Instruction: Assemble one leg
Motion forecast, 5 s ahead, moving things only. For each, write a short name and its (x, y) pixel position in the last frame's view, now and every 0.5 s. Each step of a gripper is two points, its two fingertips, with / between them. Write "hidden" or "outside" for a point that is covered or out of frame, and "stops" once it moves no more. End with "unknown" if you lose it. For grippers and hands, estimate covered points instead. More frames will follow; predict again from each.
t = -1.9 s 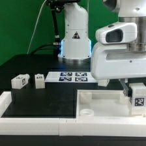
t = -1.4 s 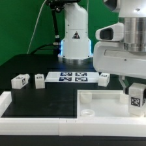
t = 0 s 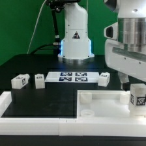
gripper: (128, 91)/outside (124, 94)/outside (125, 96)/outside (131, 96)/(145, 96) (131, 95)/(143, 98) (132, 95)/(140, 100) (130, 92)/(145, 101) (127, 94)/outside (123, 98)/outside (126, 98)/outside (132, 97)/(145, 98)

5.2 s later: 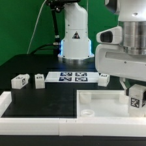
gripper: (132, 96)/(145, 99) (134, 96)/(143, 100) (136, 95)/(142, 101) (130, 93)/outside (124, 95)/outside (125, 97)/outside (131, 97)/outside (132, 96)/(145, 98) (134, 94)/(143, 99) (136, 94)/(141, 100) (130, 92)/outside

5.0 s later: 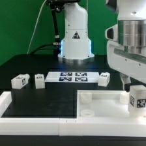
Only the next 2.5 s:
white table leg: (138, 103) (138, 103) (138, 103) (136, 103) (135, 102) (123, 101)
white square tabletop: (110, 107) (110, 107) (110, 107) (109, 107) (108, 106) (100, 103)
gripper: (130, 92)/outside (125, 95)/outside (124, 97)/outside (130, 97)/(145, 96) (131, 96)/(145, 98) (121, 94)/(132, 98)

